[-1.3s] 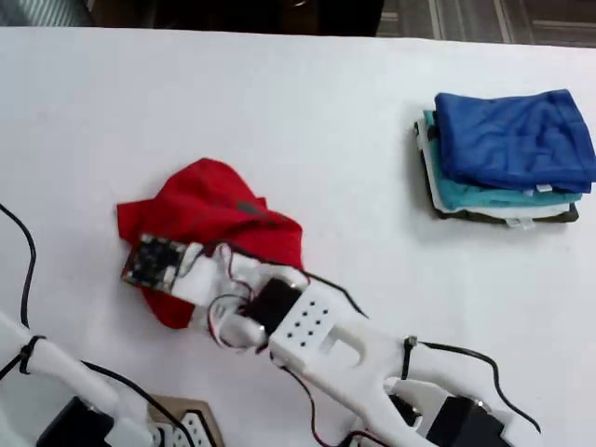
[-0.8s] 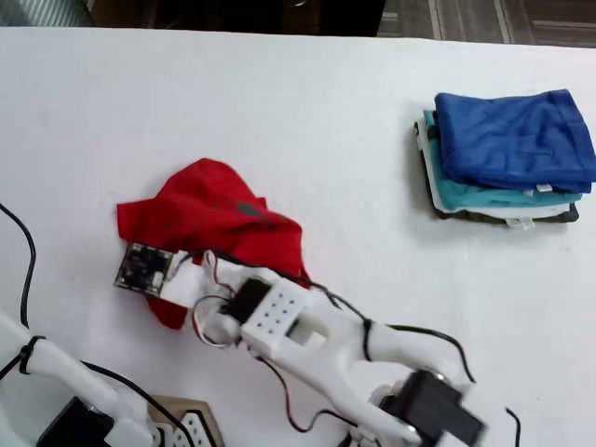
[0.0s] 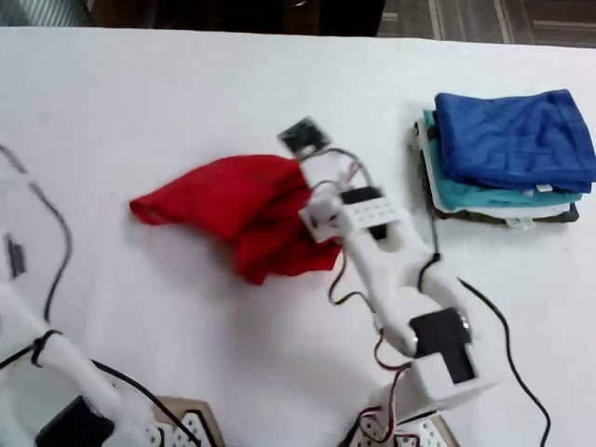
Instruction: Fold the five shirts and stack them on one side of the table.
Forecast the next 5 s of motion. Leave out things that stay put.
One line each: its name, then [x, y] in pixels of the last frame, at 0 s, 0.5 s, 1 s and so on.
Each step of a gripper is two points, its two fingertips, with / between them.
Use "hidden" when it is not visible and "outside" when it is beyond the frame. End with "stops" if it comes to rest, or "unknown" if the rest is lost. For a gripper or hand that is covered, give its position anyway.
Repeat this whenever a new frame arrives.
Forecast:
red T-shirt: [257, 212] [276, 212] [296, 212] [315, 211] [314, 215] [309, 218] [286, 219] [251, 230] stops
left gripper: [19, 242]/[5, 232] [99, 235]/[76, 222] [179, 228]/[147, 213] [259, 221]/[219, 203] [266, 218]/[241, 205] [249, 203]/[242, 199] [180, 180]/[172, 174] [128, 226]/[108, 217] [130, 251]/[105, 237] [114, 263]/[89, 242] [109, 262]/[84, 235]
right gripper: [318, 196]/[325, 191] [356, 196]/[364, 192] [395, 197]/[404, 194] [434, 197]/[443, 196] [432, 203]/[441, 201] [424, 208]/[435, 205] [388, 221]/[411, 211] [336, 252]/[368, 235] [343, 244]/[374, 227] [306, 266]/[336, 245] [307, 274]/[338, 252]

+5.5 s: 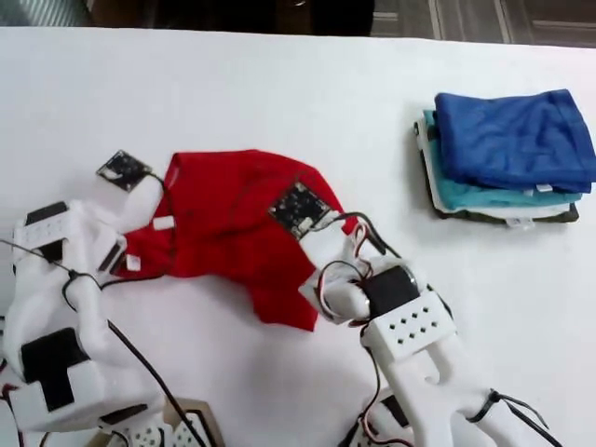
red T-shirt: [249, 231] [249, 231] [248, 230] [247, 228] [249, 218] [252, 213] stops
left gripper: [123, 264]/[101, 237] [118, 255]/[105, 242] [110, 237]/[102, 232] [101, 219]/[93, 214] [104, 232]/[96, 227] [107, 239]/[100, 234] stops
right gripper: [307, 274]/[338, 252] [307, 274]/[338, 252] [295, 281]/[324, 259] [267, 288]/[293, 265] [310, 221]/[340, 204] [329, 200]/[361, 187] [326, 223]/[358, 209] [315, 238]/[347, 223] [308, 243]/[337, 228] [319, 242]/[338, 231] [329, 240]/[339, 235]

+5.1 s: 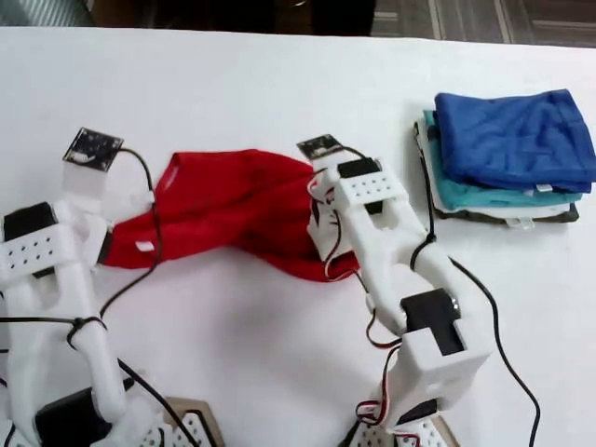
red T-shirt: [252, 211] [252, 211] [253, 212] [259, 211] [272, 208] [282, 200] [292, 201] [321, 229] [345, 259] [328, 279] [311, 284]
left gripper: [108, 239]/[101, 235] [108, 239]/[101, 235] [109, 237]/[102, 232] [108, 226]/[101, 222] [100, 208]/[91, 204] [82, 196]/[72, 191] [56, 195]/[44, 190] [47, 195]/[34, 191] [39, 202]/[25, 196] [24, 228]/[10, 220] [18, 228]/[2, 220]
right gripper: [331, 240]/[339, 236] [330, 237]/[339, 232] [334, 210]/[343, 205] [352, 173]/[361, 169] [377, 161]/[387, 157] [401, 138]/[415, 134] [433, 115]/[456, 111] [490, 130]/[520, 125] [534, 164]/[568, 159] [530, 195]/[564, 190] [503, 183]/[535, 174]

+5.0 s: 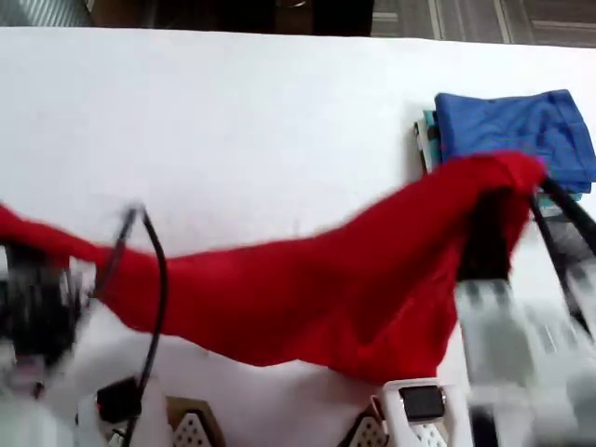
red T-shirt: [311, 284] [270, 205] [268, 188] [269, 192] [272, 192] [275, 199] [276, 206] [276, 214] [276, 218] [280, 225] [280, 231]
left gripper: [18, 228]/[2, 220] [55, 126]/[44, 122] [106, 102]/[97, 98] [128, 113]/[120, 109] [140, 119]/[133, 116] [152, 129]/[145, 126] [156, 146]/[149, 143] [151, 160]/[144, 156] [151, 181]/[143, 177] [161, 223]/[153, 219] [163, 250]/[155, 246]
right gripper: [503, 183]/[535, 174] [417, 66]/[437, 60] [388, 56]/[400, 53] [378, 71]/[388, 68] [375, 67]/[384, 64] [365, 85]/[374, 82] [365, 107]/[374, 105] [375, 122]/[384, 119] [379, 152]/[387, 149] [384, 163]/[393, 160] [386, 213]/[394, 210]

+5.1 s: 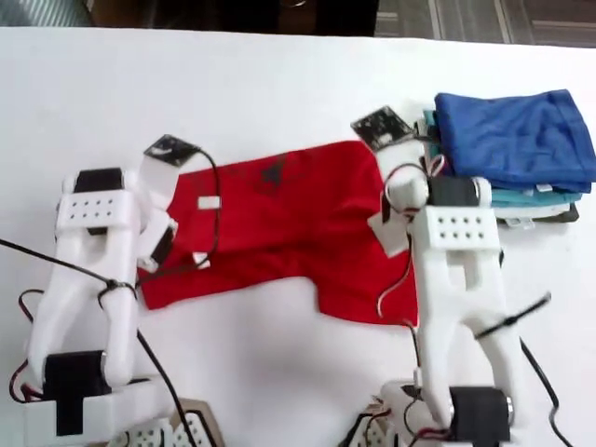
red T-shirt: [279, 233] [278, 236] [278, 237] [278, 239] [278, 239] [278, 239] [278, 239] [278, 239] [277, 236] [270, 219] [270, 219]
left gripper: [163, 254]/[155, 250] [169, 277]/[161, 274] [169, 284]/[161, 280] [170, 292]/[162, 289] [168, 295]/[158, 289] [170, 296]/[147, 278] [162, 240]/[137, 225] [163, 201]/[137, 187] [161, 190]/[151, 184] [152, 165]/[143, 161] [161, 177]/[141, 167]
right gripper: [386, 224]/[394, 222] [403, 258]/[412, 255] [404, 262]/[412, 259] [398, 279]/[406, 276] [394, 286]/[406, 282] [386, 275]/[412, 267] [371, 222]/[401, 213] [351, 193]/[382, 182] [352, 190]/[361, 186] [348, 176]/[358, 172] [330, 203]/[352, 191]

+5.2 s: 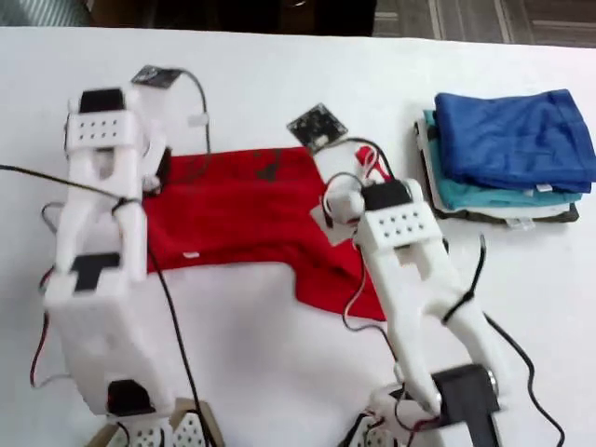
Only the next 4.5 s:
left gripper: [165, 182]/[141, 170] [162, 225]/[136, 215] [160, 260]/[133, 250] stops
right gripper: [322, 214]/[350, 198] [325, 239]/[352, 223] [328, 257]/[355, 240] [320, 271]/[348, 253] [319, 279]/[346, 262] [326, 274]/[354, 256] [326, 265]/[355, 248] [330, 254]/[360, 236] [332, 279]/[360, 262] [318, 281]/[345, 264]

